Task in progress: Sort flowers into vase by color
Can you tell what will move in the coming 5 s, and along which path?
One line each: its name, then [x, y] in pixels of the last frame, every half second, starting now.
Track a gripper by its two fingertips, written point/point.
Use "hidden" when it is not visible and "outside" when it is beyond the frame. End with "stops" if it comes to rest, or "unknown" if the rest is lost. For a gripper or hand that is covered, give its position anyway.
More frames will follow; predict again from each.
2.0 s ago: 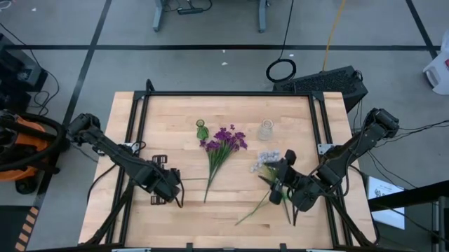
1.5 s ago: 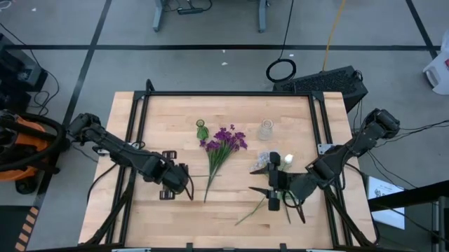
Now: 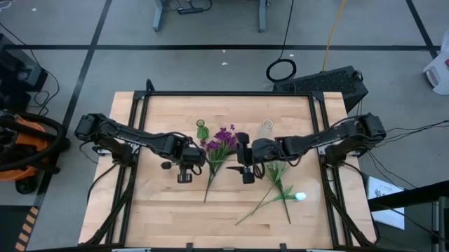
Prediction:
black tulip: [197, 163] [197, 163] [197, 163] [197, 163] [197, 163] [199, 164] [209, 161] [230, 141] [235, 116] [232, 117] [221, 117]
robot's left gripper: [192, 163]/[192, 163] [192, 163]/[192, 163] [193, 163]/[193, 163] [193, 163]/[193, 163] [193, 162]/[193, 163] [195, 161]/[195, 165] [197, 144]/[200, 155] [190, 141]/[195, 153] [197, 147]/[205, 157] [216, 131]/[221, 146] [227, 121]/[230, 136]
robot's right gripper: [226, 167]/[225, 155] [225, 167]/[224, 159] [222, 164]/[222, 161] [223, 164]/[223, 158] [223, 161]/[223, 161] [223, 161]/[223, 161] [237, 157]/[237, 157] [273, 144]/[273, 144] [283, 127]/[283, 127] [273, 133]/[273, 133] [254, 143]/[254, 143]

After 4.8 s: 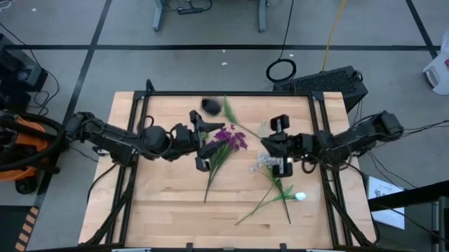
black tulip: [229, 116] [209, 118] [210, 116] [208, 115] [205, 114] [205, 115] [206, 116] [206, 115] [206, 115] [203, 109] [197, 101]
robot's left gripper: [225, 124]/[228, 139] [230, 121]/[233, 136] [227, 121]/[228, 137] [226, 113]/[227, 129] [226, 115]/[227, 130] [226, 120]/[227, 127] [226, 121]/[226, 125] [225, 121]/[225, 124] [225, 121]/[225, 123] [224, 119]/[224, 120] [210, 102]/[210, 103]
robot's right gripper: [262, 139]/[262, 139] [249, 141]/[249, 141] [250, 136]/[250, 136] [247, 132]/[247, 132] [245, 132]/[245, 132] [245, 130]/[245, 130] [245, 130]/[245, 130] [245, 130]/[245, 130] [245, 130]/[245, 130] [244, 131]/[245, 127] [237, 133]/[240, 124]

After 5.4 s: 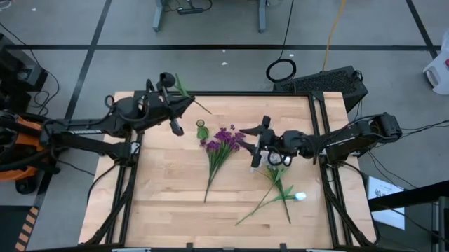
black tulip: [183, 93] [182, 97] [182, 100] [181, 99] [178, 99] [176, 101] [178, 101] [182, 103] [186, 105] [188, 107] [188, 108]
robot's left gripper: [195, 96]/[195, 97] [191, 99]/[192, 100] [192, 104]/[192, 104] [189, 102]/[189, 102] [185, 103]/[186, 104] [183, 104]/[183, 104] [186, 106]/[186, 106] [190, 107]/[190, 107] [194, 109]/[194, 109] [195, 110]/[196, 112] [195, 113]/[198, 117]
robot's right gripper: [236, 140]/[239, 131] [236, 140]/[239, 131] [236, 144]/[239, 135] [234, 148]/[236, 139] [231, 145]/[233, 136] [231, 141]/[233, 133] stops

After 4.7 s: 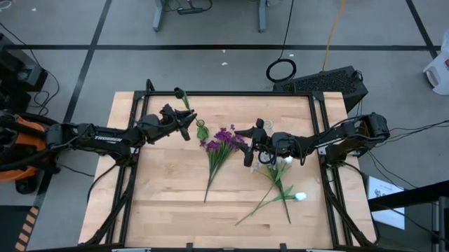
large purple flower bunch: [222, 155] [222, 155] [222, 155] [222, 155] [222, 155] [222, 155] [223, 155] [224, 155] [226, 153] [227, 151] [229, 148]
small purple flower bunch: [213, 164] [213, 164] [213, 164] [213, 164] [213, 164] [213, 164] [213, 164] [213, 163] [215, 161] [217, 158] [219, 155]
robot's left gripper: [195, 111]/[197, 114] [195, 114]/[198, 119] [191, 120]/[194, 124] [192, 139]/[193, 144] [197, 159]/[197, 165] [215, 174]/[216, 180] [222, 167]/[224, 173] [217, 160]/[220, 165] [221, 162]/[223, 167] [223, 160]/[223, 161] [221, 156]/[221, 156]
robot's right gripper: [231, 140]/[234, 132] [231, 140]/[234, 132] [231, 141]/[234, 133] [231, 142]/[234, 133] [233, 149]/[236, 141] [233, 159]/[236, 151] [233, 171]/[235, 163] [235, 180]/[236, 171] stops

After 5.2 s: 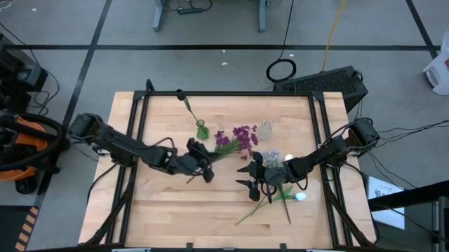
large purple flower bunch: [230, 147] [232, 136] [234, 125] [237, 131] [240, 138] [242, 141] [241, 137] [237, 124] [230, 107] [223, 95] [216, 94]
robot's left gripper: [218, 154]/[219, 154] [216, 146]/[217, 146] [215, 136]/[215, 137] [220, 145]/[220, 146] [221, 147]/[221, 148] [222, 148]/[222, 149] [218, 146]/[221, 157] [196, 142]/[203, 153] [186, 143]/[194, 152] [186, 148]/[193, 157] [189, 153]/[196, 161]
robot's right gripper: [236, 180]/[237, 171] [233, 170]/[236, 162] [232, 153]/[234, 143] [235, 150]/[233, 133] [233, 152]/[231, 138] [232, 146]/[232, 142] [231, 141]/[231, 140] [227, 121]/[227, 121] [215, 104]/[215, 104] [212, 95]/[213, 95] [207, 98]/[207, 98]

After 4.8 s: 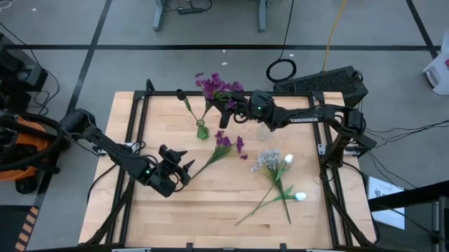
large purple flower bunch: [217, 93] [215, 95] [214, 99] [213, 102] [212, 102] [205, 106] stops
robot's left gripper: [188, 152]/[195, 160] [189, 153]/[196, 161] [189, 153]/[196, 161] [193, 151]/[199, 159] [194, 150]/[201, 159] [194, 150]/[201, 159] [194, 151]/[201, 160] [197, 152]/[204, 160] [210, 156]/[215, 165] [216, 158]/[220, 168] [216, 153]/[223, 165]
robot's right gripper: [208, 97]/[208, 97] [206, 99]/[207, 99] [205, 102]/[205, 102] [205, 105]/[206, 103] [206, 106]/[209, 101] [206, 108]/[211, 100] [209, 111]/[215, 101] [225, 118]/[231, 106] [231, 153]/[235, 140] [237, 176]/[240, 162] [241, 177]/[245, 163]

